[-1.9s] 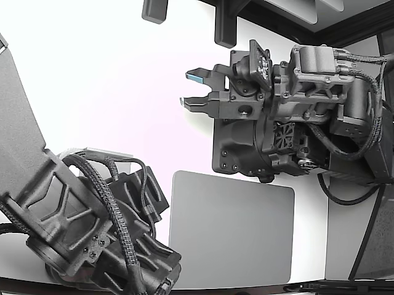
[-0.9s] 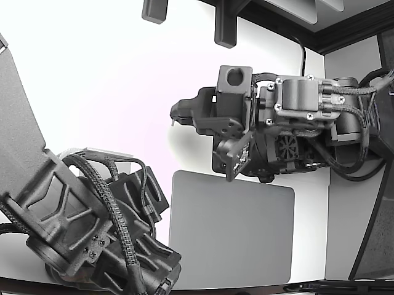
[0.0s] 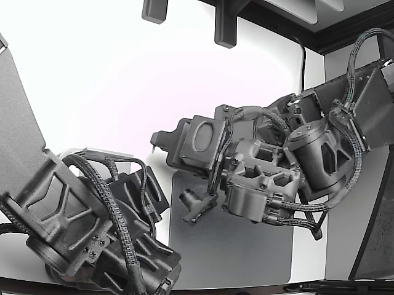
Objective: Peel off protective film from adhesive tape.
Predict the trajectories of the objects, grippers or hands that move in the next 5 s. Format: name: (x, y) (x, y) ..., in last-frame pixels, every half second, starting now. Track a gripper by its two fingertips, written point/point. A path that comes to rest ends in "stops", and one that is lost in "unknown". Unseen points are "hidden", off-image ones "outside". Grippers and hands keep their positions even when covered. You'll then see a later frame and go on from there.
right gripper: (152, 138)/(153, 142) (145, 141)/(147, 146) (141, 144)/(143, 149) (139, 146)/(141, 150) stops

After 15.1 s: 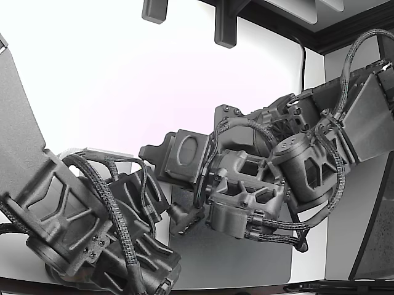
right gripper: (139, 151)/(141, 155) (138, 152)/(140, 156) (137, 152)/(139, 156) (138, 152)/(139, 156) (139, 154)/(141, 157) (140, 156)/(142, 159) (140, 158)/(142, 162) (140, 160)/(142, 163) stops

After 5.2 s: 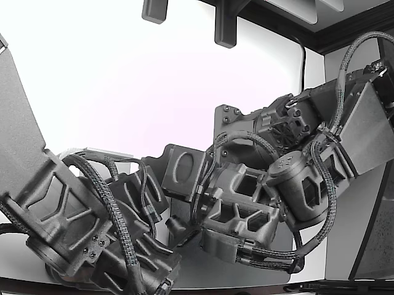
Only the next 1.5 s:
right gripper: (140, 162)/(142, 165) (149, 152)/(151, 157) (180, 98)/(178, 117) (199, 68)/(193, 100)

